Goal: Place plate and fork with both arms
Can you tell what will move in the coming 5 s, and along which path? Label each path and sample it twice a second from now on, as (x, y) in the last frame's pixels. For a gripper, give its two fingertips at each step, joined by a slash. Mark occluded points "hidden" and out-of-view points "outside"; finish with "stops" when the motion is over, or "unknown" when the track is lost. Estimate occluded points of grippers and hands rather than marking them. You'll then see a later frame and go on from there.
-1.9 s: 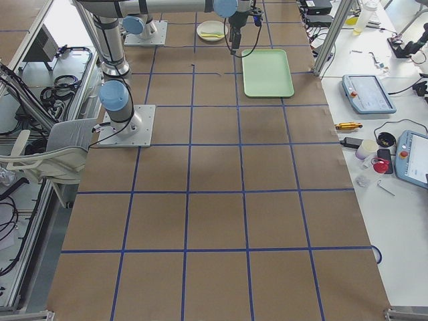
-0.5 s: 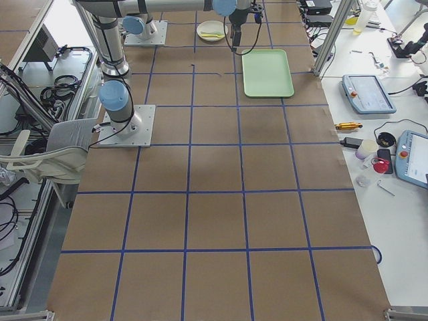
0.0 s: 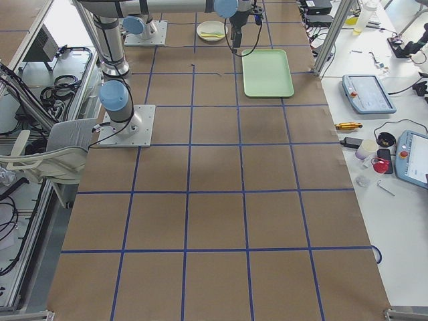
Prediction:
white round plate: (212, 31) (212, 31) (212, 31) (212, 31) (212, 31) (212, 31) (212, 31) (214, 31) (226, 30) (238, 29) (251, 35)
yellow fork: (213, 35) (213, 35) (213, 35) (213, 35) (213, 35) (213, 35) (213, 35) (215, 35) (227, 34) (239, 33) (251, 40)
pale green spoon: (211, 32) (211, 32) (211, 32) (211, 32) (211, 32) (211, 32) (211, 32) (213, 32) (225, 31) (237, 30) (249, 36)
robot's left gripper: outside/(227, 8) outside/(227, 7) outside/(227, 8) outside/(229, 1) outside/(225, 5) (216, 11)/(217, 17) (212, 18)/(212, 22) (212, 21)/(212, 21) (219, 14)/(219, 14) (231, 13)/(232, 13) (250, 25)/(251, 26)

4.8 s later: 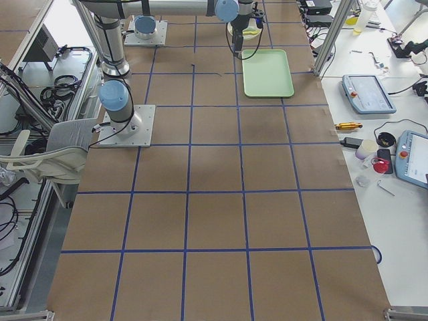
white round plate: (245, 29) (259, 44) (272, 60) (273, 65) (271, 68) stops
yellow fork: (245, 33) (259, 49) (273, 65) (274, 70) (271, 73) stops
pale green spoon: (243, 29) (257, 46) (270, 62) (271, 67) (269, 69) stops
robot's left gripper: (242, 19)/(242, 19) (261, 37)/(261, 37) (267, 54)/(268, 54) (264, 59)/(265, 59) (263, 59)/(264, 59) (264, 47)/(266, 50) (253, 18)/(255, 26) (245, 13)/(246, 21) (240, 15)/(241, 23) (239, 18)/(240, 26) (238, 20)/(239, 28)
robot's right gripper: (234, 44)/(235, 56) (234, 45)/(235, 57) (234, 45)/(235, 57) (234, 45)/(235, 57) (236, 46)/(238, 58) (253, 45)/(254, 58) (270, 53)/(270, 65) (271, 61)/(271, 70) (269, 67)/(269, 74) (268, 71)/(268, 76) (267, 72)/(267, 78)

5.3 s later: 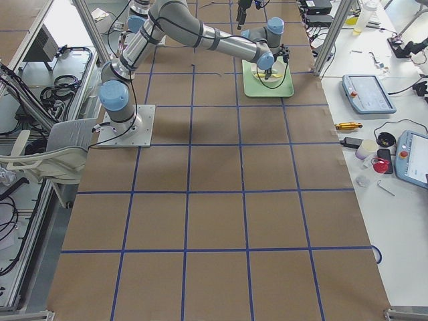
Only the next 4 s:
yellow fork: (269, 76) (269, 75) (269, 75) (271, 78) (273, 81) (272, 84) stops
robot's left gripper: (238, 20)/(239, 28) (238, 19)/(239, 27) (238, 19)/(239, 27) (238, 18)/(239, 27) (238, 18)/(239, 26) (236, 17)/(238, 25) (235, 15)/(236, 24) (232, 9)/(233, 17) outside/(234, 4)
robot's right gripper: (266, 73)/(266, 79) (266, 74)/(266, 78) (267, 73)/(267, 74) (273, 68)/(273, 69) (270, 80)/(270, 81) (267, 85)/(267, 87) (266, 81)/(267, 89) (261, 68)/(262, 80) (247, 49)/(248, 62)

